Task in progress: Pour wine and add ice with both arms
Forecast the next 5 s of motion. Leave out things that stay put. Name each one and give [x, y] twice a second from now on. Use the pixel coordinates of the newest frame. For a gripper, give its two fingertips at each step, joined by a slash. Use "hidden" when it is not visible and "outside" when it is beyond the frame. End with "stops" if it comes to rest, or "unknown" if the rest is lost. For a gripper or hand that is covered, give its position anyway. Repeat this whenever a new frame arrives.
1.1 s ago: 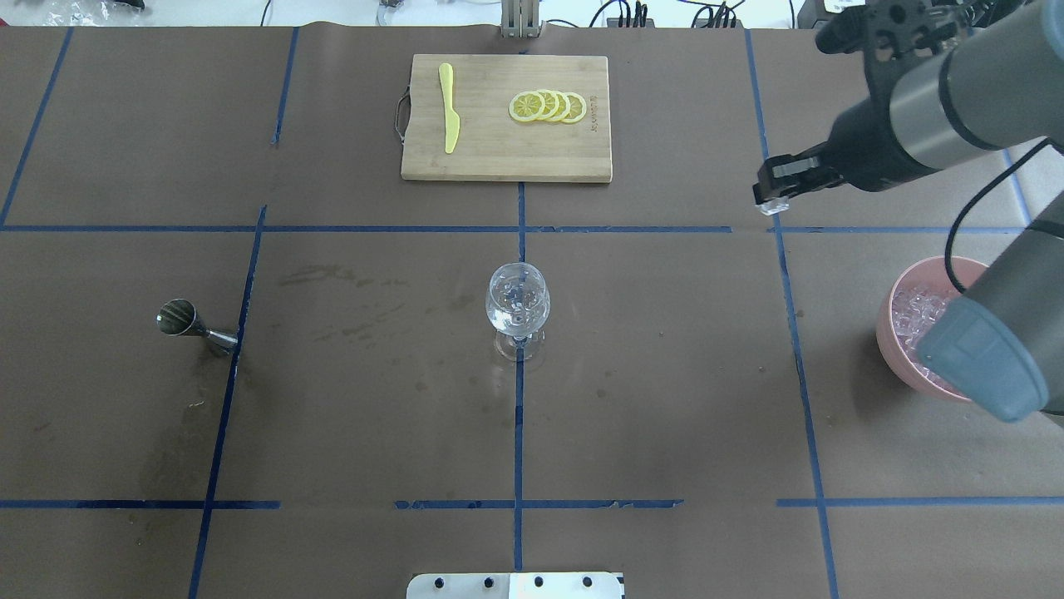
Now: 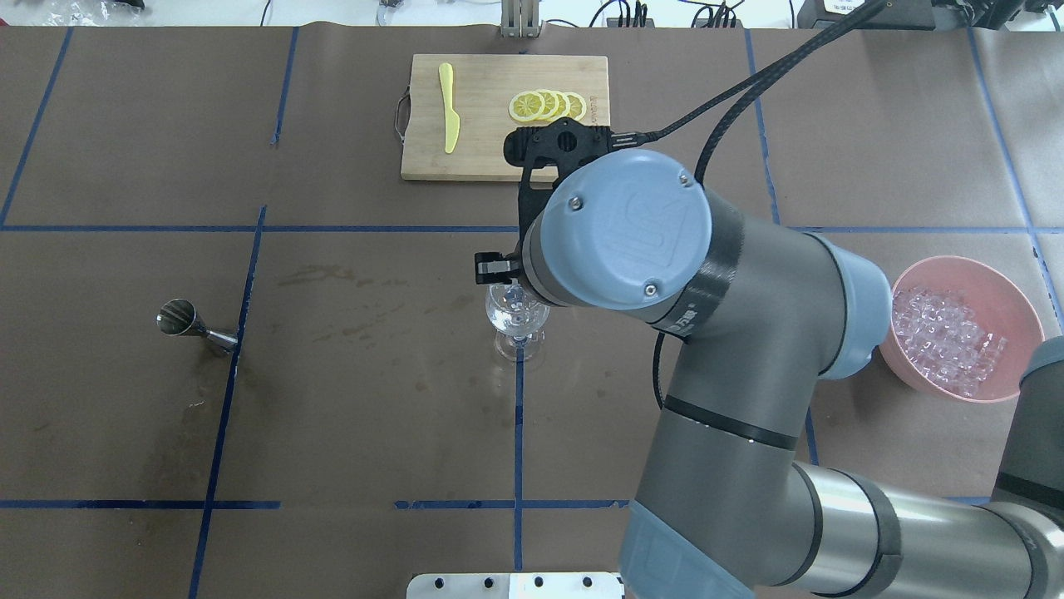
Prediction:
robot's right gripper: [524, 273]/[549, 271] [510, 290]/[534, 288] [510, 287]/[534, 285] [511, 283]/[534, 281] [492, 284]/[550, 279] [492, 282]/[571, 274] [599, 253]/[674, 234] [791, 217]/[859, 186] [995, 235]/outside outside outside

